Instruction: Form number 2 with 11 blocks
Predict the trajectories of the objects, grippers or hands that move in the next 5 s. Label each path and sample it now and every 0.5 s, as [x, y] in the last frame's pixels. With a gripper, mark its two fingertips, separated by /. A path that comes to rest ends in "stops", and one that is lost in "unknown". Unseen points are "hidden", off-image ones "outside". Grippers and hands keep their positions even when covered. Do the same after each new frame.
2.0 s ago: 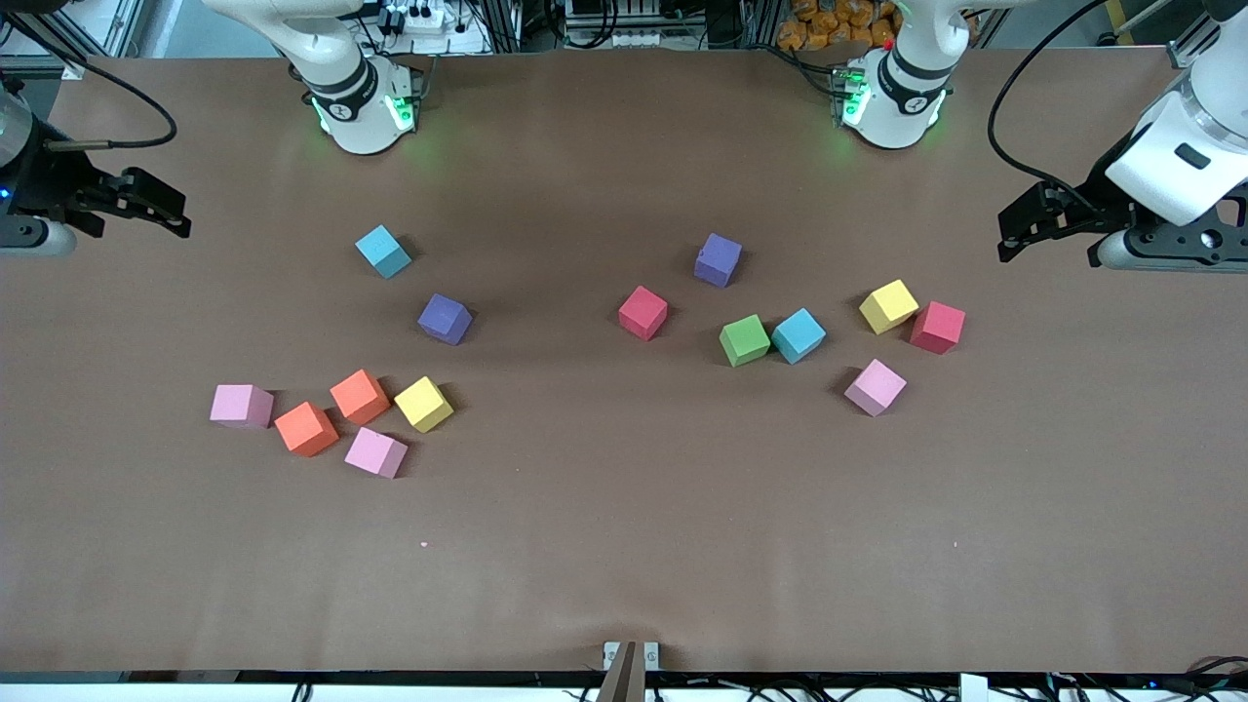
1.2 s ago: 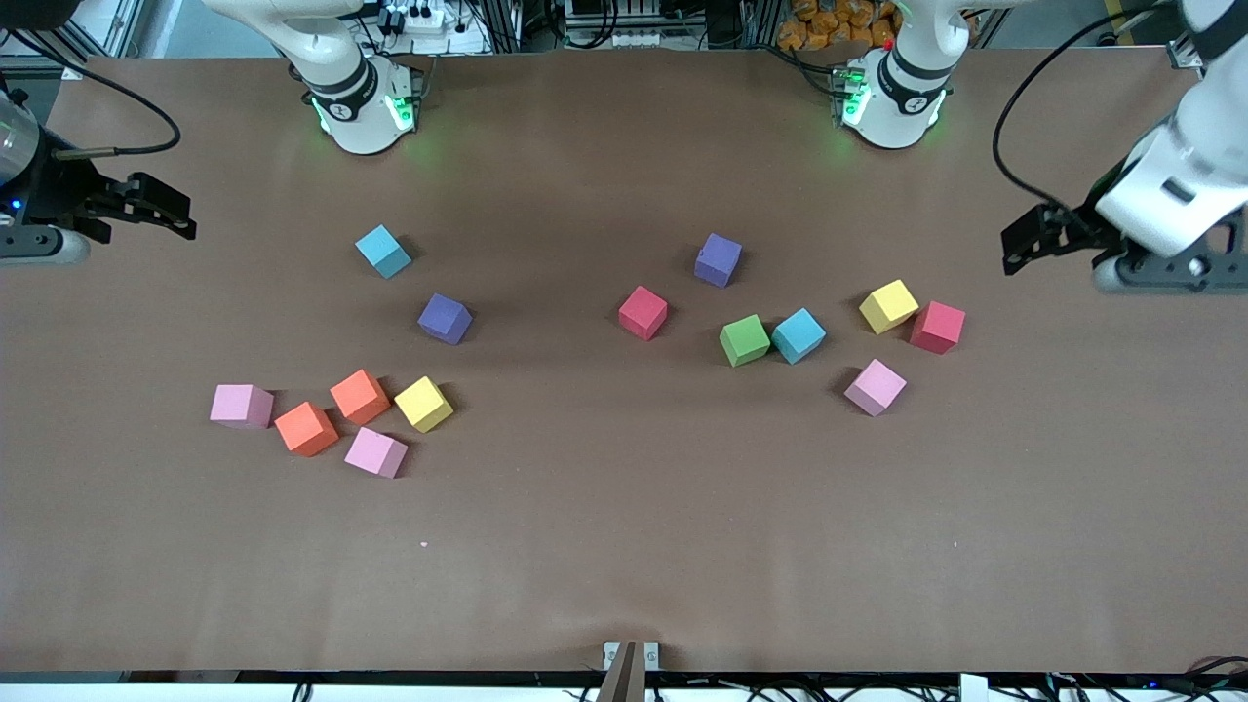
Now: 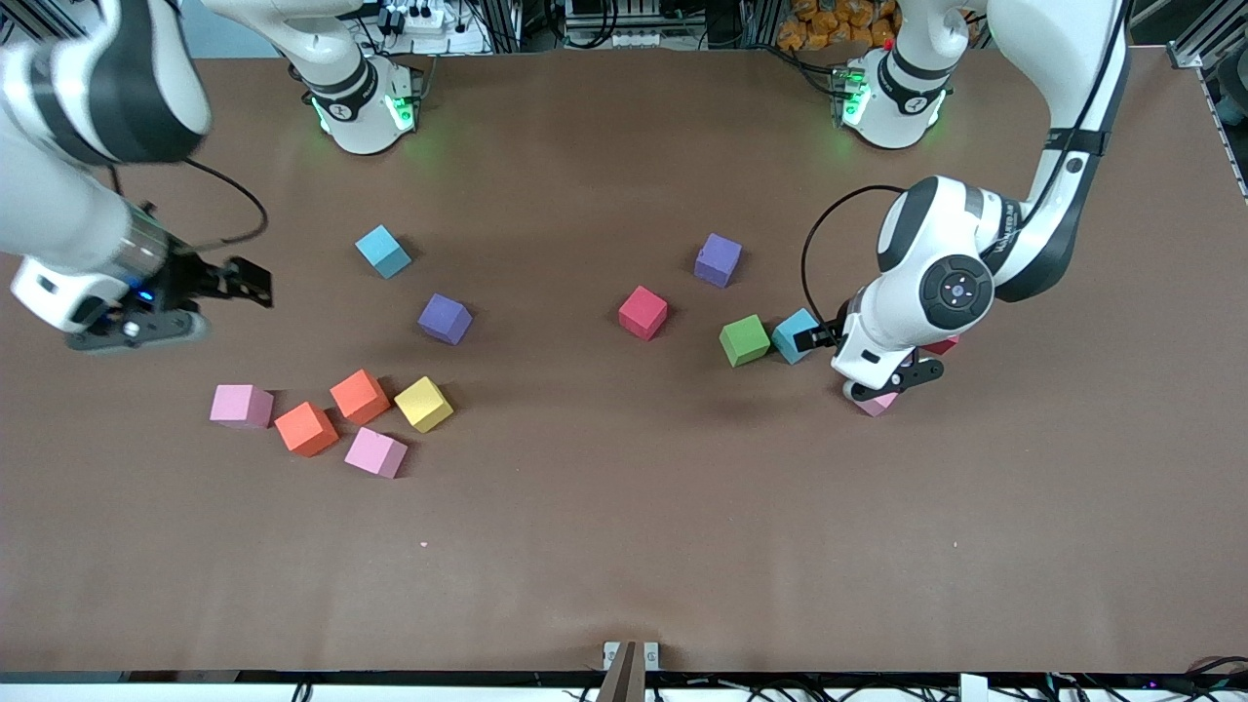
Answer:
teal block: [798, 335] [798, 335] [798, 335] [798, 335] [798, 335] [801, 341] [831, 347] stops
robot's left gripper: [807, 344]/[860, 326] [807, 361]/[850, 332] [791, 360]/[831, 329] [785, 357]/[825, 327] [778, 354]/[816, 324] [790, 356]/[814, 335] [824, 360]/[849, 337] [826, 361]/[850, 337] stops
robot's right gripper: [200, 312]/[268, 301] [233, 371]/[292, 352] [201, 398]/[254, 371] [194, 391]/[245, 372] [212, 400]/[262, 392] [200, 408]/[252, 402] [200, 411]/[252, 408] [208, 410]/[259, 408] [213, 413]/[261, 411] stops

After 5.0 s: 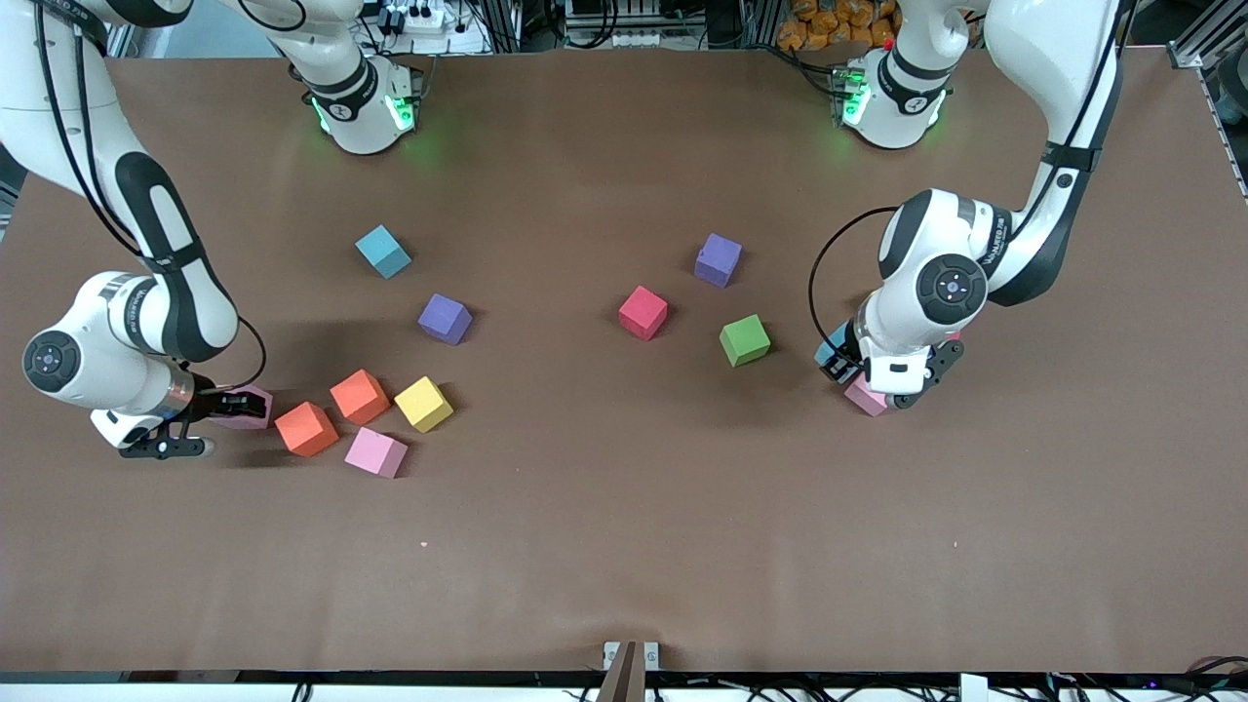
teal block: [839, 353] [838, 353] [811, 335] hidden hidden [583, 201] stops
pink block: [242, 406] [242, 406] [242, 406] [238, 406] [241, 388] [244, 370] [262, 354] [294, 324] hidden hidden hidden
robot's left gripper: [831, 367]/[855, 343] [832, 368]/[856, 344] [797, 346]/[823, 325] [657, 255]/[689, 242] [590, 184]/[622, 184] [571, 197]/[601, 196] [564, 201]/[593, 201] [561, 197]/[599, 198] [556, 204]/[604, 200] [614, 306]/[657, 276] [621, 337]/[649, 299]
robot's right gripper: [222, 414]/[260, 412] [227, 414]/[258, 413] [227, 415]/[257, 413] [222, 416]/[253, 413] [214, 407]/[247, 400] [227, 382]/[260, 373] [249, 368]/[282, 358] [277, 330]/[309, 318] [321, 315]/[351, 302] [369, 302]/[395, 282] [452, 258]/[471, 233]

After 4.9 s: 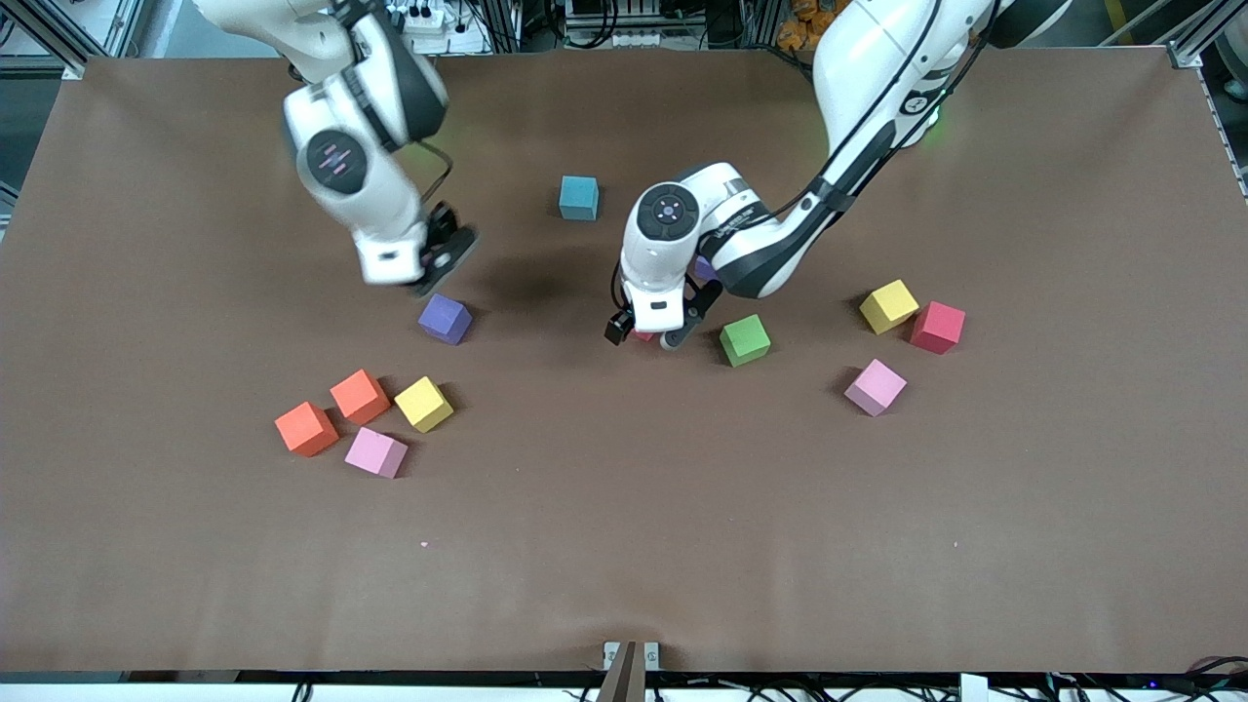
pink block: hidden hidden [522, 210] [535, 205] [536, 205] [535, 203] [532, 201] [530, 201] [532, 198] [540, 195] [544, 197]
red block: [643, 312] [643, 312] [643, 312] [643, 312] [643, 316] [643, 320] [649, 325] [737, 377] stops
robot's left gripper: [621, 337]/[651, 299] [627, 331]/[654, 293] [635, 338]/[661, 299] [650, 343]/[673, 301] [642, 343]/[663, 301] [639, 339]/[661, 299] [648, 341]/[662, 314] [739, 396]/[744, 364] [740, 388]/[746, 355] stops
robot's right gripper: [427, 272]/[448, 247] [495, 240]/[508, 214] [532, 219]/[537, 193] [539, 219]/[543, 194] [540, 219]/[543, 194] [540, 215]/[542, 190] [537, 213]/[539, 188] [535, 214]/[537, 188] [532, 210]/[534, 184] [547, 208]/[550, 182] [551, 209]/[553, 183]

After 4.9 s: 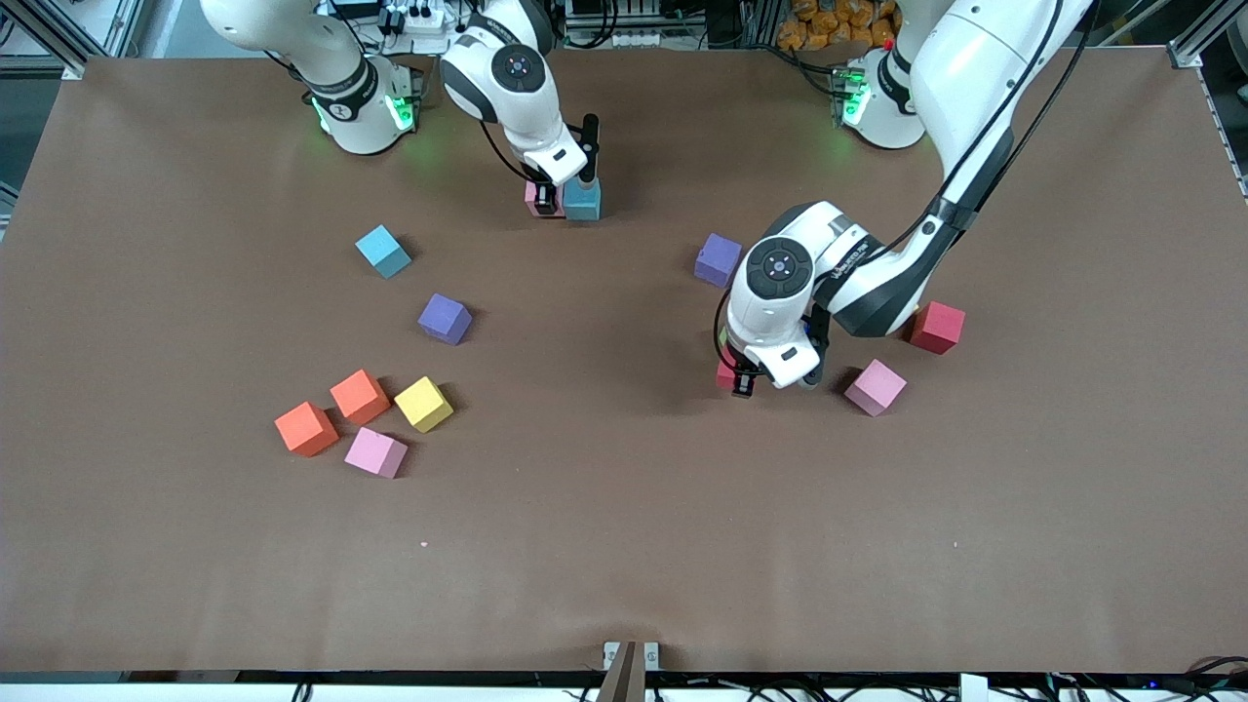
red block: [737, 369] [736, 367] [735, 365] [707, 324] [666, 264] [629, 218] [618, 204] stops
robot's left gripper: [740, 386]/[746, 354] [740, 385]/[745, 353] [740, 385]/[745, 353] [712, 350]/[718, 318] [668, 275]/[673, 244] [628, 235]/[630, 206] [618, 212]/[621, 184] stops
robot's right gripper: [551, 209]/[553, 183] [550, 211]/[553, 179] [550, 214]/[553, 175] [544, 198]/[547, 156] [472, 217]/[487, 170] [321, 285]/[348, 239] [257, 335]/[296, 290] [246, 363]/[288, 319] [221, 422]/[266, 381] [251, 445]/[295, 409] [276, 447]/[318, 416]

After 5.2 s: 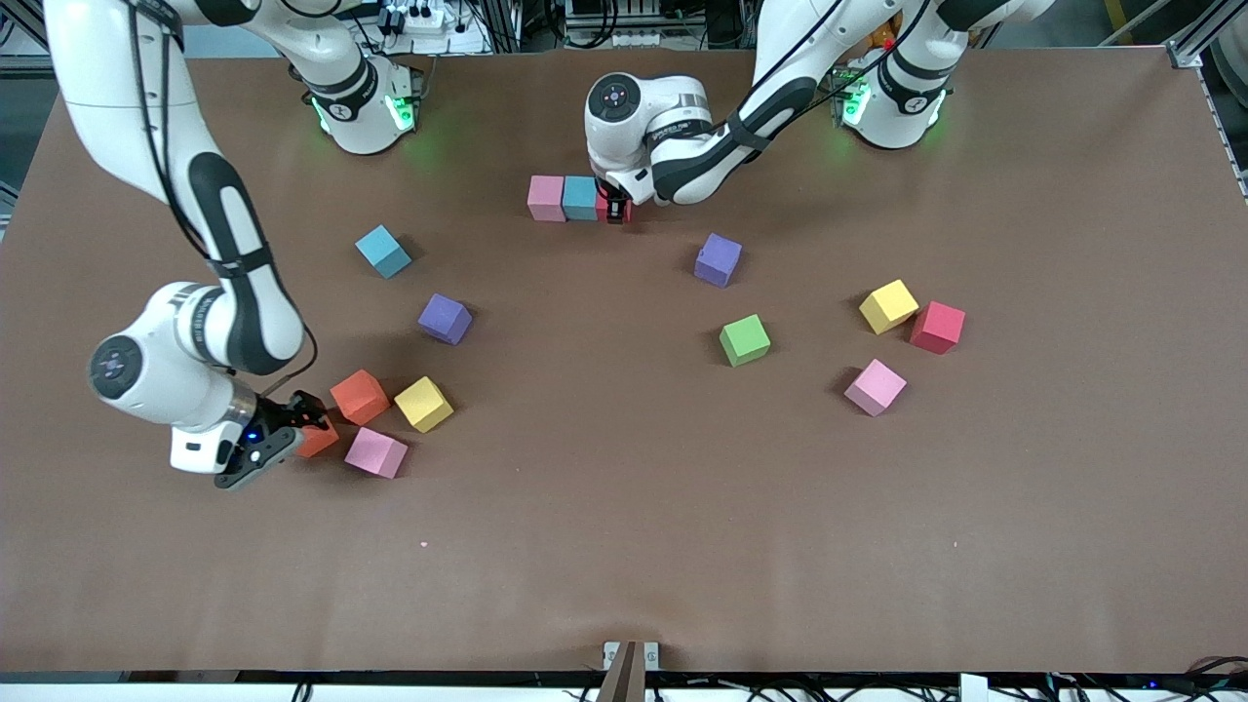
orange block: [306, 429] [306, 429] [306, 429] [306, 429] [306, 433] [332, 403] [394, 373] [491, 348] [566, 315] [597, 284] [602, 264]
robot's left gripper: [616, 216]/[617, 189] [615, 223]/[618, 180] [611, 223]/[615, 179] [646, 268]/[648, 223] [704, 326]/[708, 277] [724, 353]/[748, 309] [727, 357]/[769, 331] stops
robot's right gripper: [281, 456]/[323, 426] [288, 457]/[332, 426] [280, 450]/[323, 421] [286, 446]/[326, 419] [296, 441]/[323, 422] [304, 410]/[330, 391] [386, 372]/[416, 357] [476, 345]/[508, 339] [559, 306]/[590, 305] [584, 281]/[613, 282] [593, 260]/[622, 261]

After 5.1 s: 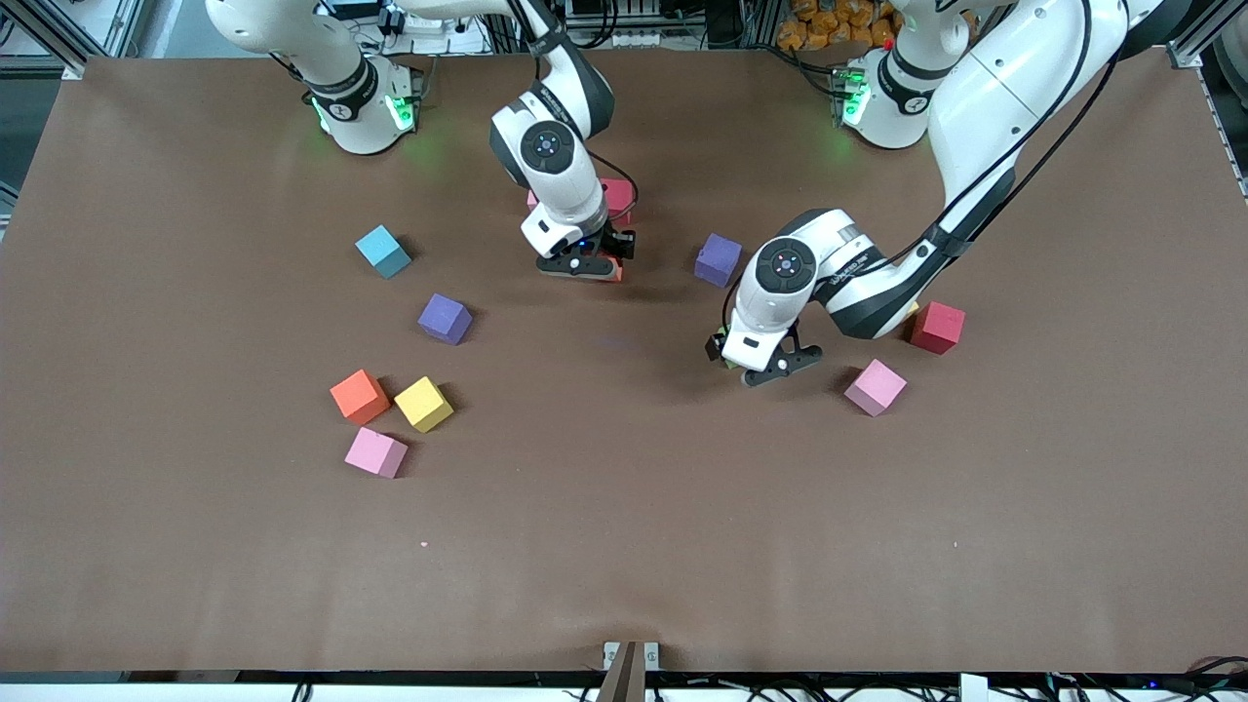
green block: [743, 347] [743, 347] [740, 346] [729, 339] [720, 333] [719, 333] [719, 333] [718, 333] hidden hidden hidden
robot's left gripper: [723, 356]/[769, 338] [721, 356]/[767, 337] [730, 355]/[758, 343] [713, 342]/[741, 332] [704, 335]/[732, 326] [704, 335]/[732, 326] [704, 336]/[732, 326] [703, 336]/[731, 326] [675, 330]/[704, 322] [640, 321]/[669, 315] [605, 304]/[634, 300]
robot's right gripper: [591, 259]/[620, 261] [593, 246]/[622, 247] [590, 241]/[619, 242] [589, 242]/[618, 244] [590, 241]/[618, 242] [590, 240]/[619, 242] [584, 239]/[624, 241] [585, 238]/[630, 240] [585, 232]/[634, 234] [538, 244]/[592, 245] [461, 280]/[519, 275]

